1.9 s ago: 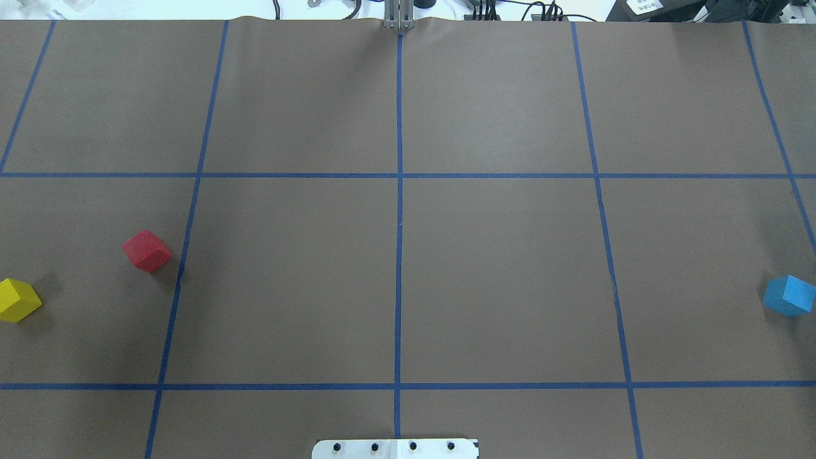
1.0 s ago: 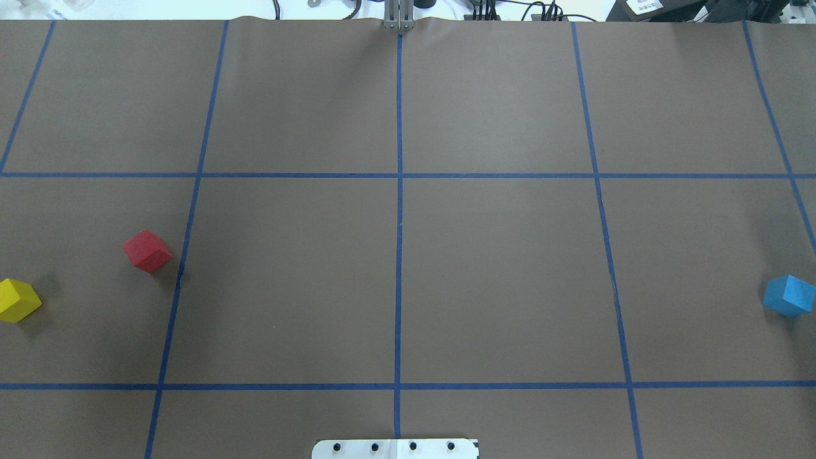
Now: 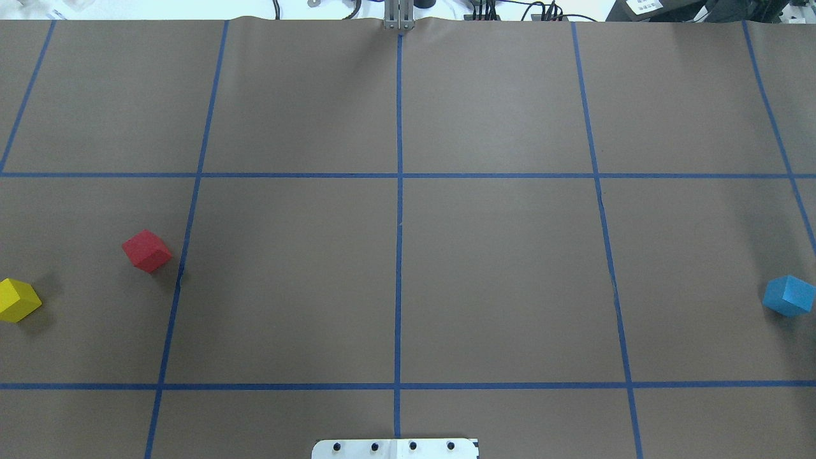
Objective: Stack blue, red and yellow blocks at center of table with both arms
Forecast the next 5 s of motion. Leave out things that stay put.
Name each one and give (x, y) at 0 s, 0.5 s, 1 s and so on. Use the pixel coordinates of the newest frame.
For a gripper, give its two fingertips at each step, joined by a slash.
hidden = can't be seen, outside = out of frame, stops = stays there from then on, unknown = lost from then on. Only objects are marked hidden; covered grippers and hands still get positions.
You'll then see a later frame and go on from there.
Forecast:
blue block: (789, 296) (789, 296) (789, 296) (789, 296) (789, 296) (788, 296) (774, 290) (721, 260) (622, 218) (512, 196) (430, 195)
robot's right gripper: outside outside (795, 238)/outside (784, 260)/outside (770, 271)/outside (758, 279)/(803, 297) (759, 286)/(786, 295) (702, 257)/(728, 261) (602, 215)/(627, 214) (490, 191)/(516, 189) (400, 191)/(426, 192)

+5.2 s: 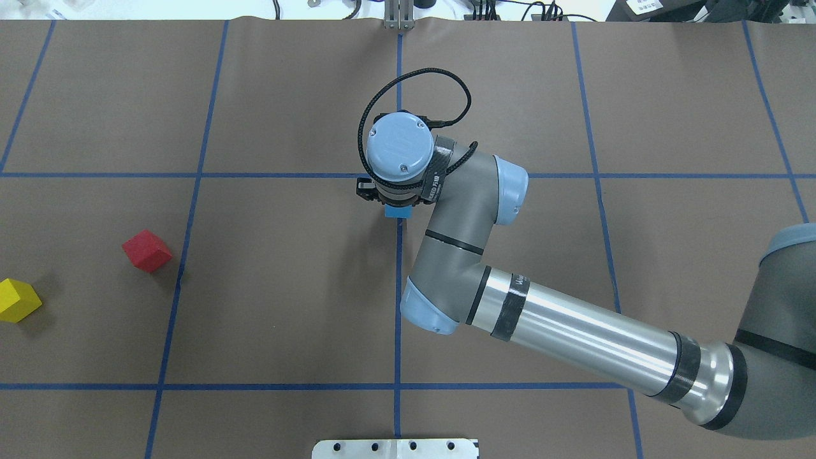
red block: (147, 251) (147, 251) (147, 251) (147, 251) (147, 251) (147, 251) (147, 251) (147, 251) (148, 251) (154, 251) (173, 235)
robot's left gripper: outside outside outside outside outside (33, 153)/(61, 185) (91, 200)/(115, 234) (124, 227)/(148, 260) (132, 237)/(156, 269) (144, 245)/(161, 266) (166, 229)/(182, 247)
robot's right gripper: (383, 199)/(409, 201) (382, 213)/(408, 214) (375, 212)/(416, 213) (387, 159)/(436, 164) (506, 88)/(554, 90) (683, 82)/(730, 72) outside outside outside outside outside

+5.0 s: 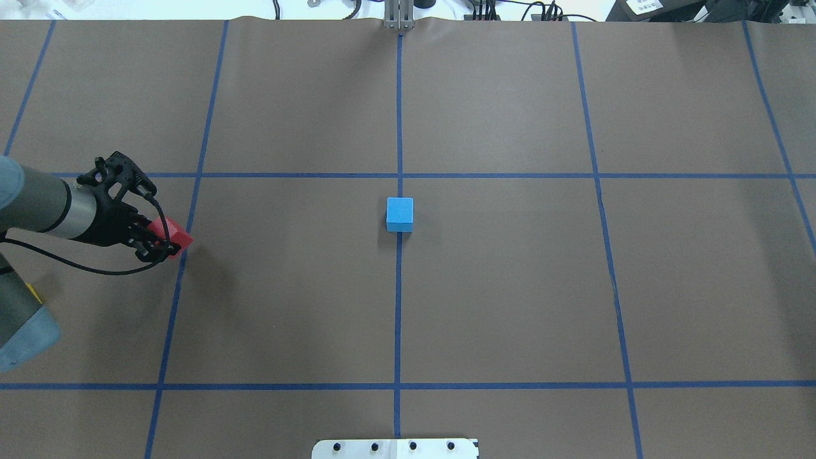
red block: (168, 237) (255, 194) (338, 198) (385, 201) (398, 199) stops
robot's left gripper: (163, 231)/(179, 249) (242, 192)/(266, 205) (335, 202)/(364, 206) (377, 203)/(406, 204) (384, 201)/(412, 202) (384, 204)/(412, 205) (386, 208)/(414, 210) (387, 207)/(415, 209) (385, 206)/(413, 208) (384, 204)/(412, 206) (382, 204)/(419, 207)

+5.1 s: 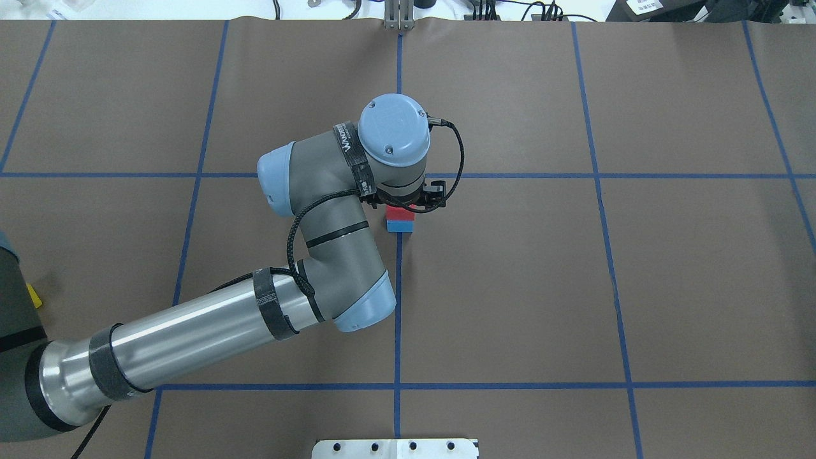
yellow block: (17, 301) (17, 301) (17, 301) (17, 301) (17, 301) (17, 301) (17, 301) (17, 301) (17, 301) (15, 302) (75, 265)
robot's left gripper: (379, 204)/(424, 207) (379, 199)/(428, 203) (316, 178)/(365, 190) (168, 172)/(212, 197) (40, 215)/(76, 245) outside/(24, 286) outside/(13, 301) outside/(15, 301) outside/(28, 310) (7, 285)/(37, 310) (34, 283)/(53, 298)

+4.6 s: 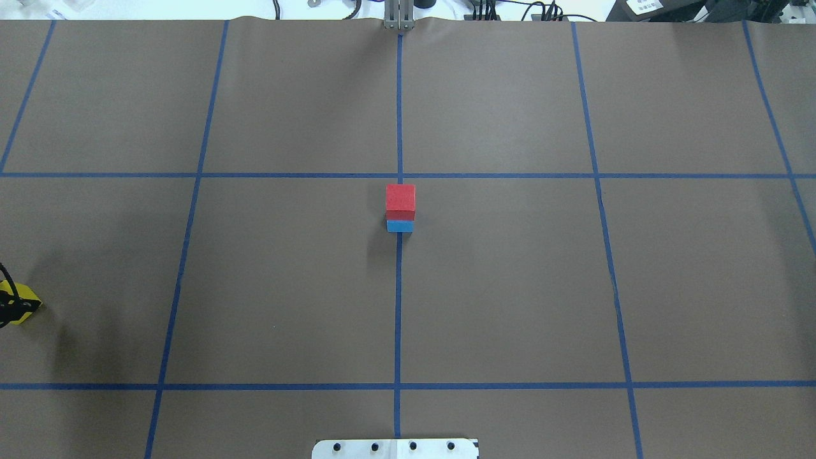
yellow block: (15, 302) (82, 260) (149, 218) (241, 203) (339, 194) (408, 189) (406, 190) stops
robot's left gripper: (10, 286)/(37, 309) (38, 280)/(57, 296) (134, 213)/(159, 224) (280, 187)/(311, 192) (379, 181)/(409, 183) (396, 183)/(425, 185) (394, 184)/(422, 186) (390, 181)/(419, 183) stops

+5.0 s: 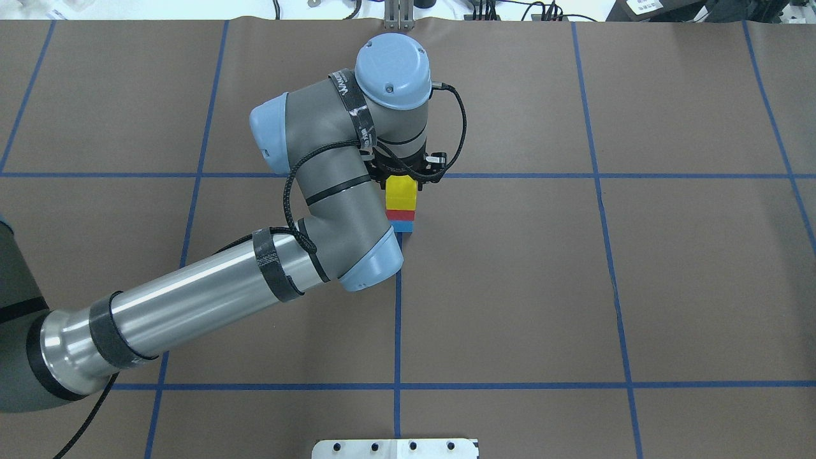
robot's left gripper: (386, 185)/(418, 186) (379, 177)/(429, 180) (308, 149)/(362, 160) (106, 105)/(154, 130) outside outside outside outside outside outside outside

